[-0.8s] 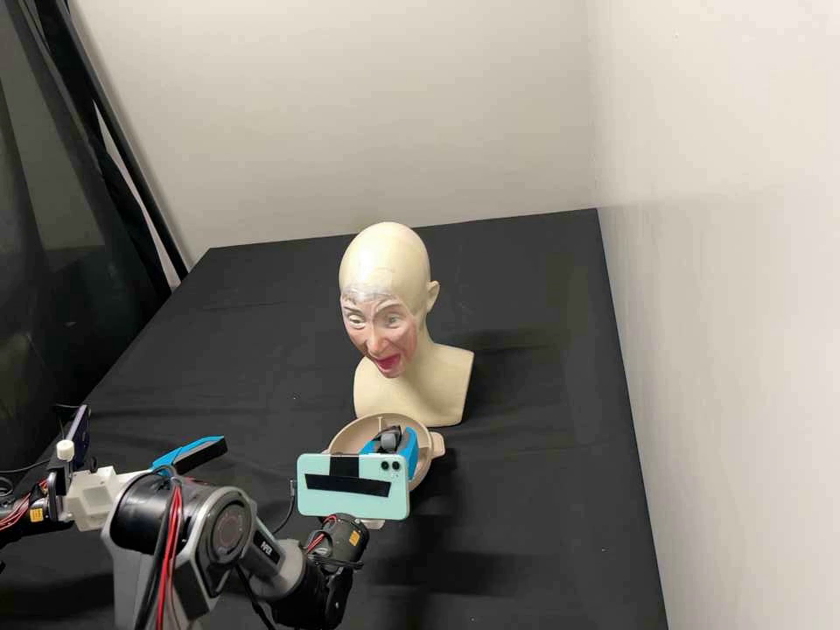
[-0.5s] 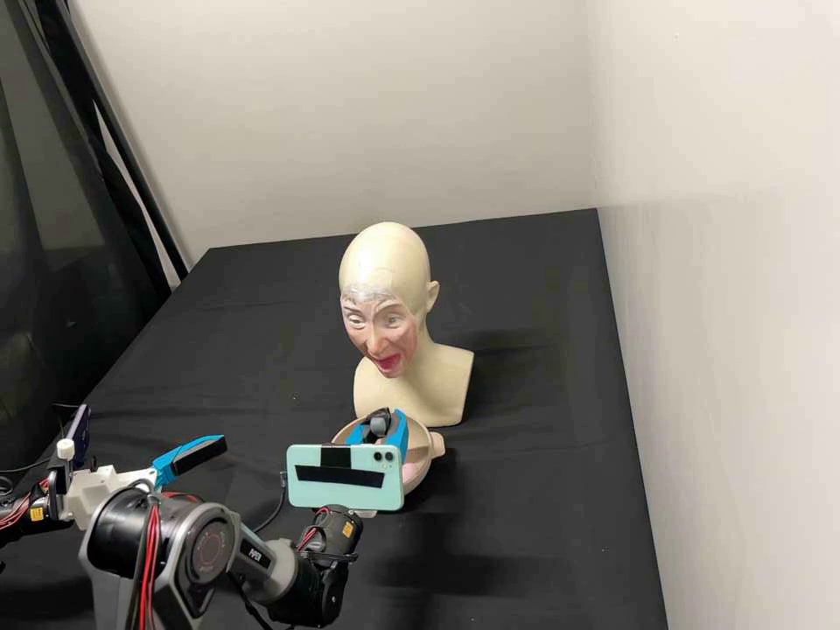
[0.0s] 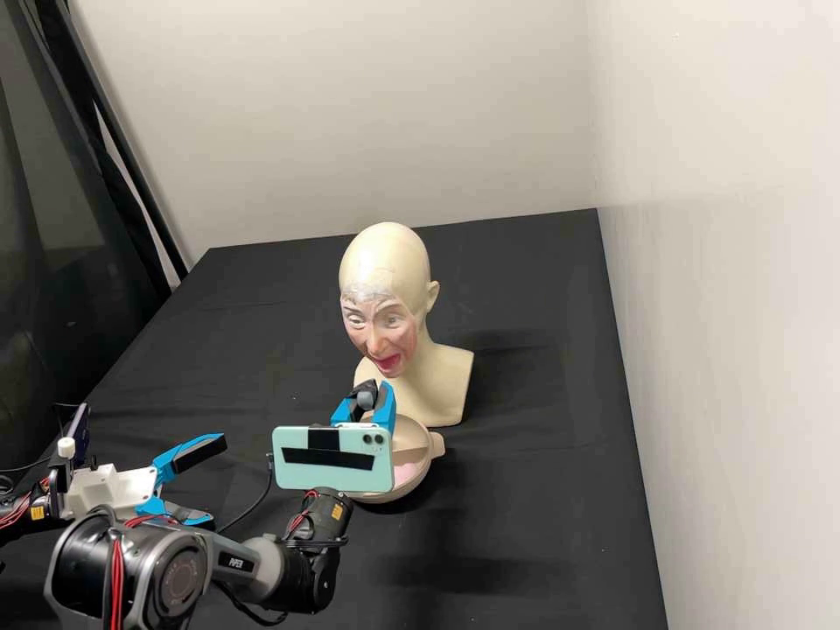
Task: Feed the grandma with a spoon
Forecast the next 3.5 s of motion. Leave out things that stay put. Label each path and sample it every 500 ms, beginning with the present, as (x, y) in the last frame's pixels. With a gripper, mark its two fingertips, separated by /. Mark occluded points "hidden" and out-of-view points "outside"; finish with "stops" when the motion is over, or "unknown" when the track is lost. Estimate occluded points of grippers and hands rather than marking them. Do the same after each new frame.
grey spoon with black grip: (366, 395) (367, 381) (367, 368) (368, 361) (370, 359) (362, 363) (353, 369) (343, 375)
right gripper: (357, 390)/(383, 385) (358, 375)/(384, 370) (360, 361)/(385, 356) (360, 354)/(386, 349) (362, 352)/(388, 347) (355, 356)/(381, 352) (345, 362)/(370, 358) (335, 369)/(360, 365)

